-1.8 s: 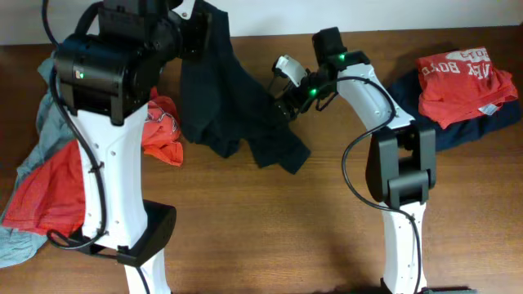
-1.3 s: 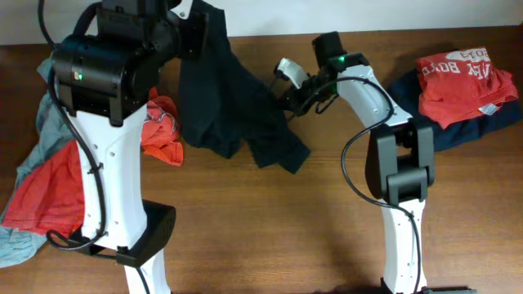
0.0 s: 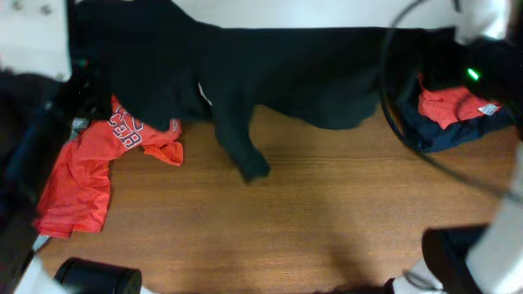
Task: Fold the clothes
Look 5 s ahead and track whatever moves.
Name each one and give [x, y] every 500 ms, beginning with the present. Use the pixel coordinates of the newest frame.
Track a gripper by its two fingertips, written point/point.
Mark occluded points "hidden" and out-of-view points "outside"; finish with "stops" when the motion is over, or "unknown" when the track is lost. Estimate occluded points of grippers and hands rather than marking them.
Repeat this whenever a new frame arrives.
black T-shirt: [244, 73] [257, 67] [271, 61] [258, 66] [253, 75] [264, 89] [274, 103] [281, 114] [285, 119] [288, 122] [290, 124]
robot's left gripper: [82, 31]/[82, 31] outside outside [140, 6]/[140, 6] [159, 68]/[159, 68] [172, 114]/[172, 114] [186, 115]/[186, 115] [179, 122]/[179, 122] [189, 125]/[189, 125] [198, 117]/[198, 117] [197, 111]/[197, 111]
robot's right gripper: [428, 42]/[429, 42] [430, 42]/[431, 42] [382, 2]/[382, 2] [378, 15]/[379, 15] [366, 81]/[367, 81] [359, 122]/[360, 122] [366, 117]/[367, 117] [377, 134]/[377, 134] [371, 138]/[371, 138] [370, 127]/[370, 127] [376, 141]/[376, 141]

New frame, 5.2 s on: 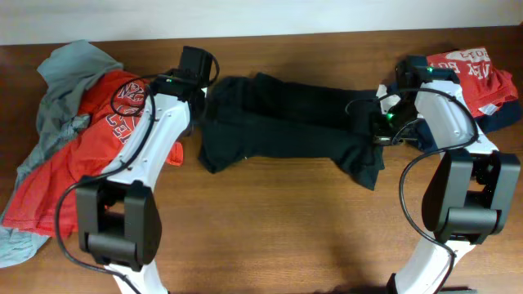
black T-shirt: [290, 124] [290, 124] [290, 124] [290, 124] [290, 124] [288, 124] [282, 123] [275, 122] stops
robot's left gripper: [197, 116]/[197, 116] [183, 120]/[208, 121] [190, 63]/[223, 66] [209, 74]/[236, 76] [214, 73]/[240, 76] [229, 84]/[229, 84] [225, 86]/[225, 86] [208, 88]/[208, 88] stops
robot's right gripper: [375, 144]/[376, 144] [368, 140]/[388, 142] [371, 93]/[396, 94] [367, 86]/[387, 86] [371, 91]/[391, 93] [375, 92]/[393, 94] [364, 91]/[381, 93] [357, 85]/[375, 86] [352, 83]/[369, 83] [350, 82]/[367, 82] [358, 84]/[358, 84]

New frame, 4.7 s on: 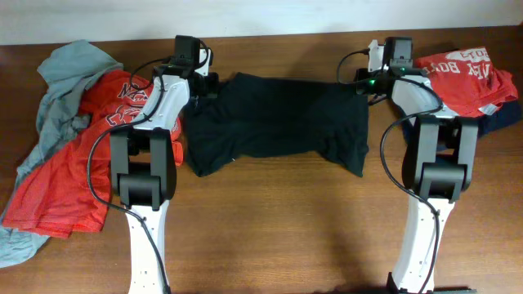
black T-shirt: [275, 121] [272, 121] [270, 122] [268, 123] [269, 130] [268, 131] [268, 131] [268, 131] [267, 131] [288, 130] [295, 129]
robot's left gripper: [210, 89]/[211, 89] [208, 80]/[209, 80] [199, 78]/[200, 78] [193, 91]/[194, 91] [196, 106]/[196, 106] [181, 108]/[200, 112] [165, 97]/[188, 99] [146, 73]/[173, 73] [131, 73]/[170, 71] stops
robot's right gripper: [358, 82]/[361, 83] [357, 87]/[357, 87] [363, 80]/[363, 80] [369, 101]/[369, 101] [376, 109]/[376, 109] [365, 134]/[379, 138] [369, 136]/[385, 142] [349, 146]/[364, 151] [343, 146]/[343, 146] [378, 138]/[378, 138] [375, 112]/[376, 112]

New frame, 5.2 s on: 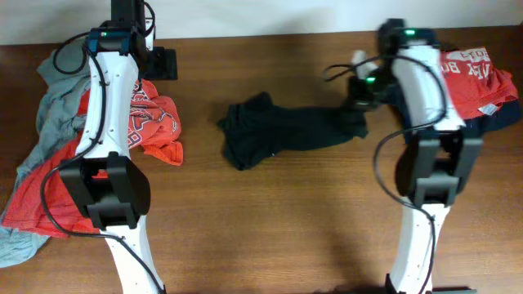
black T-shirt: [286, 129] [281, 129] [281, 129] [281, 129] [281, 129] [283, 129] [279, 129] [262, 129] [260, 125] [273, 119] [277, 116]
robot's left gripper: [131, 73]/[170, 71] [131, 74]/[170, 72] [137, 77]/[176, 74] [202, 121]/[230, 116] [221, 133]/[246, 128] [232, 136]/[256, 132] [246, 139]/[248, 138] [213, 139]/[213, 139] [227, 95]/[227, 95] [272, 114]/[273, 114] [266, 110]/[284, 117]
robot's right gripper: [345, 111]/[345, 111] [289, 118]/[307, 114] [292, 115]/[313, 111] [325, 102]/[349, 102] [326, 103]/[351, 102] [326, 104]/[351, 102] [326, 106]/[351, 104] [326, 106]/[351, 104] [326, 107]/[351, 105] [326, 108]/[350, 106] [341, 85]/[363, 88]

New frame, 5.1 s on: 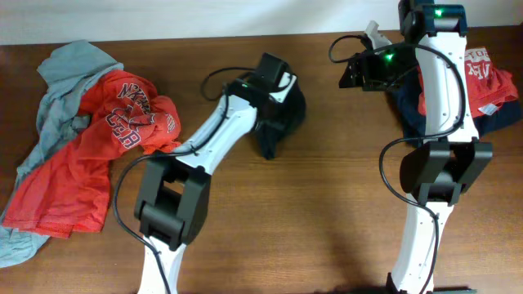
black T-shirt: [278, 116] [283, 120] [284, 122] [284, 122] [284, 122] [284, 122] [286, 120] [293, 116] stops
robot's left gripper: [265, 107]/[296, 120] [288, 102]/[319, 116] [290, 47]/[317, 58] [206, 44]/[232, 40] [193, 57]/[224, 57] [187, 58]/[220, 59] [187, 57]/[220, 60] [191, 57]/[224, 61] [183, 58]/[218, 63] [179, 58]/[214, 63] [179, 59]/[214, 63]
robot's right gripper: [341, 85]/[363, 88] [367, 73]/[387, 79] [374, 73]/[393, 81] [299, 79]/[321, 70] [290, 102]/[307, 92] [289, 104]/[299, 98] [297, 90]/[299, 89] [317, 81]/[344, 90] [307, 88]/[334, 110] [279, 111]/[309, 132] [282, 126]/[309, 144]

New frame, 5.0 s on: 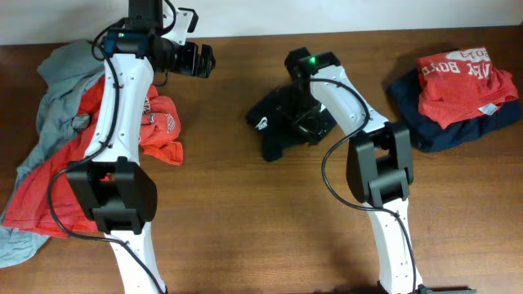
black T-shirt: [292, 118] [280, 104] [282, 101] [330, 74] [394, 54] [447, 51] [467, 59] [474, 68] [478, 75] stops
robot's left gripper: [179, 59]/[214, 63] [179, 59]/[214, 63] [179, 59]/[214, 63] [178, 59]/[213, 63] [176, 59]/[212, 64] [176, 59]/[212, 64] [180, 59]/[216, 65] [186, 59]/[221, 66] stops
robot's right gripper: [282, 126]/[309, 144] [275, 105]/[296, 120] [288, 107]/[289, 107] [324, 81]/[325, 81] [400, 50]/[400, 51] [468, 53]/[469, 54] [472, 55]/[473, 55] [482, 79]/[483, 80] [493, 81]/[504, 101] [516, 92]/[521, 120] [521, 51]/[521, 51]

